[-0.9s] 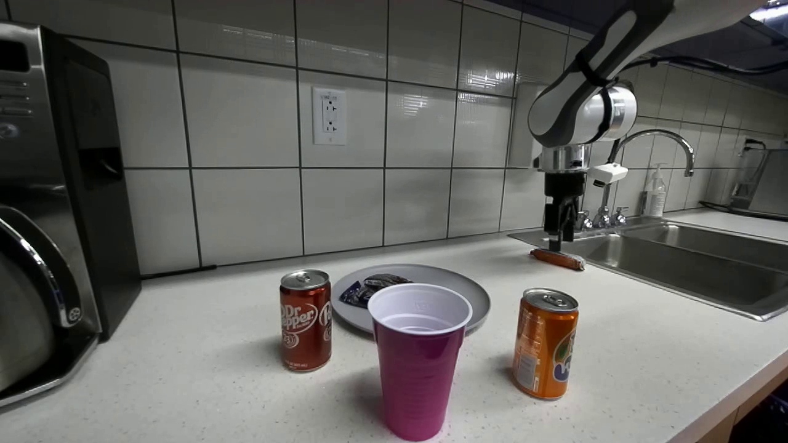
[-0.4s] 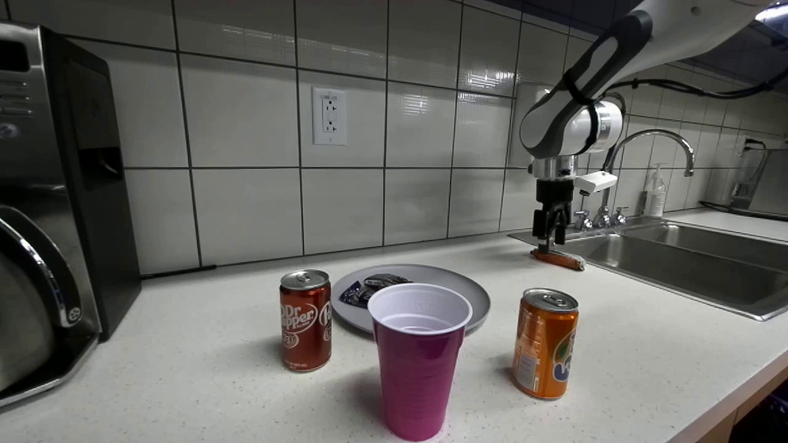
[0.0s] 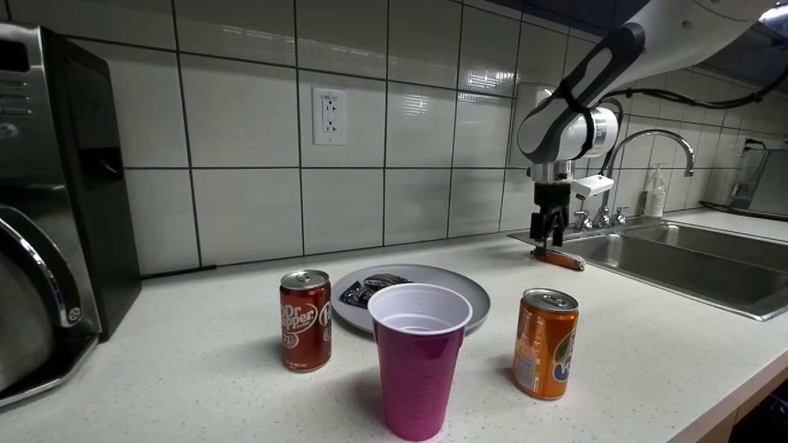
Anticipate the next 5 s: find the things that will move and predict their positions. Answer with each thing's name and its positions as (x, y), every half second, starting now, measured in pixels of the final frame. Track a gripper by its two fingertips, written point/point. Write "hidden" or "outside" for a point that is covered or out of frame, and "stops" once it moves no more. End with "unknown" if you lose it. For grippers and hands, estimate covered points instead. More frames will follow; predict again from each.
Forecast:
orange snack in clear wrapper: (558, 260) (558, 260) (558, 258) (544, 254) (529, 251) (504, 253) (483, 253) (464, 252) (445, 252) (429, 254) (424, 257)
gripper: (557, 247)/(543, 257) (554, 251)/(544, 259) (552, 253)/(545, 258) (544, 252)/(537, 256) (525, 246)/(518, 251) (500, 247)/(491, 252) (475, 247)/(467, 254) (456, 244)/(448, 252) (439, 246)/(432, 254) (422, 247)/(415, 255) (417, 249)/(409, 258)

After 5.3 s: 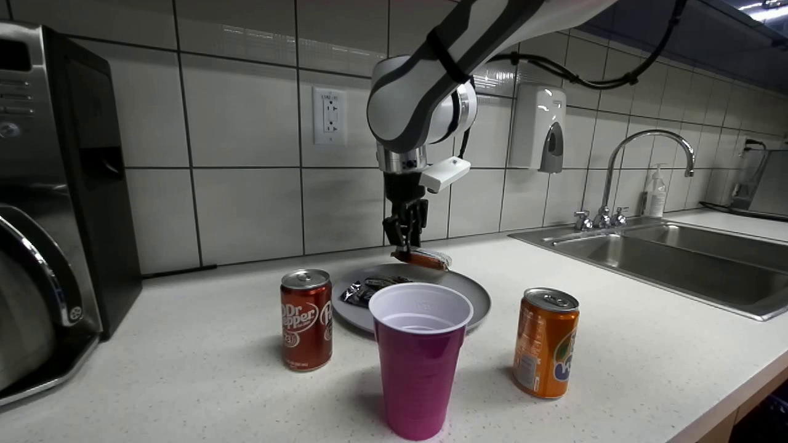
orange snack in clear wrapper: (421, 258) (421, 266) (420, 274) stops
gripper: (415, 252)/(407, 260) (415, 260)/(406, 269) (414, 266)/(404, 276) (418, 254)/(399, 273) (423, 242)/(404, 260) (439, 227)/(420, 244) (467, 222)/(450, 237) (496, 217)/(482, 230) (525, 208)/(513, 219) (555, 198)/(544, 208) (577, 194)/(567, 203)

